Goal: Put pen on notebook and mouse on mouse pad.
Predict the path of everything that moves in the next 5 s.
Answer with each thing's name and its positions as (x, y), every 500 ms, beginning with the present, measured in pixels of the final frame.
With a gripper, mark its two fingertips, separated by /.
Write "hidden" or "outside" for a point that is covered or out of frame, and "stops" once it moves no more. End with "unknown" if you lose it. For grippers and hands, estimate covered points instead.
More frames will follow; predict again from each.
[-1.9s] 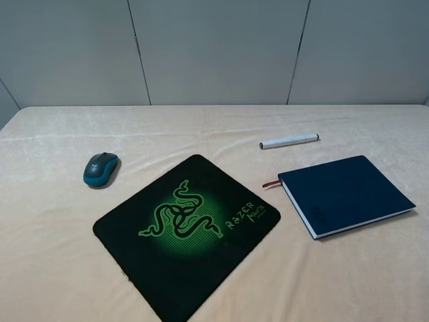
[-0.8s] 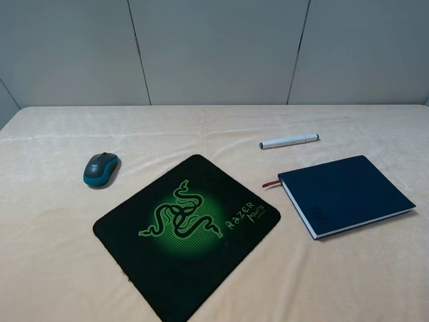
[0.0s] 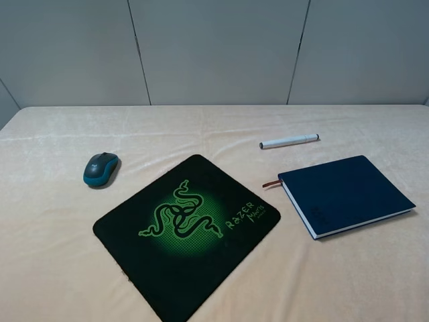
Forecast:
blue and gray computer mouse: (101, 169) (101, 169) (101, 169) (101, 169) (101, 169) (98, 164) (91, 152) (84, 140) (122, 157) (168, 188) (171, 205)
left gripper: outside (0, 156)/(9, 156) (1, 148)/(67, 150) (41, 158)/(96, 160) (69, 169)/(116, 171) (74, 171)/(117, 173) (71, 157)/(108, 160) (68, 144)/(100, 146) (105, 160)/(137, 166) (152, 190)/(182, 198) (155, 205)/(185, 214)

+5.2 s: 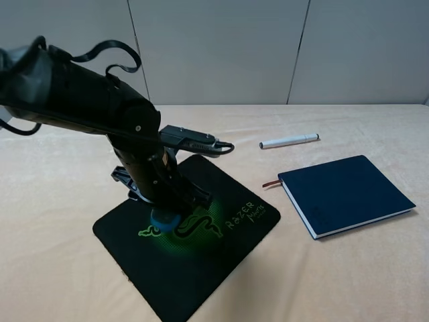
left gripper: (156, 210)/(186, 219) (151, 213)/(189, 226) (145, 209)/(196, 225) (144, 203)/(198, 219) (143, 197)/(199, 212) (110, 184)/(171, 204) (48, 168)/(117, 198) outside outside outside outside

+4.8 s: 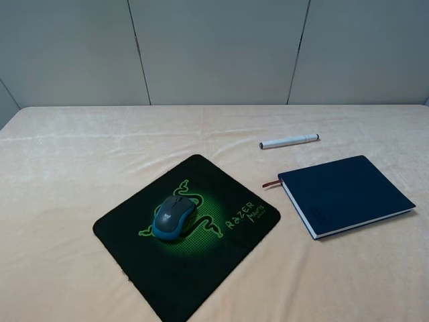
right gripper: outside outside outside outside outside outside (323, 130)/(332, 112) (305, 135)/(315, 118) (293, 147)/(304, 129) (289, 155)/(300, 136) (291, 153)/(300, 138)

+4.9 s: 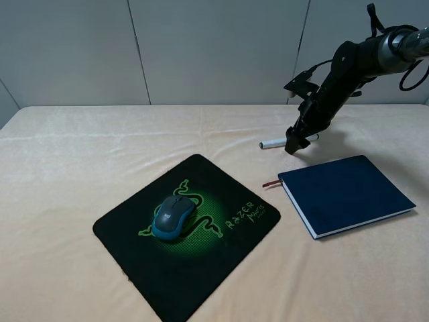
white pen: (290, 141) (293, 141) (292, 132) (312, 114) (334, 124) (356, 164) (367, 179) (368, 186) stops
right gripper: (290, 154)/(300, 136) (296, 149)/(300, 142) (295, 142)/(299, 134) (314, 124)/(319, 117) (335, 136)/(343, 129) (357, 176)/(365, 171) (366, 189)/(376, 185) (361, 195)/(384, 190) (351, 196)/(393, 190) (350, 182)/(400, 179) (371, 151)/(418, 152)

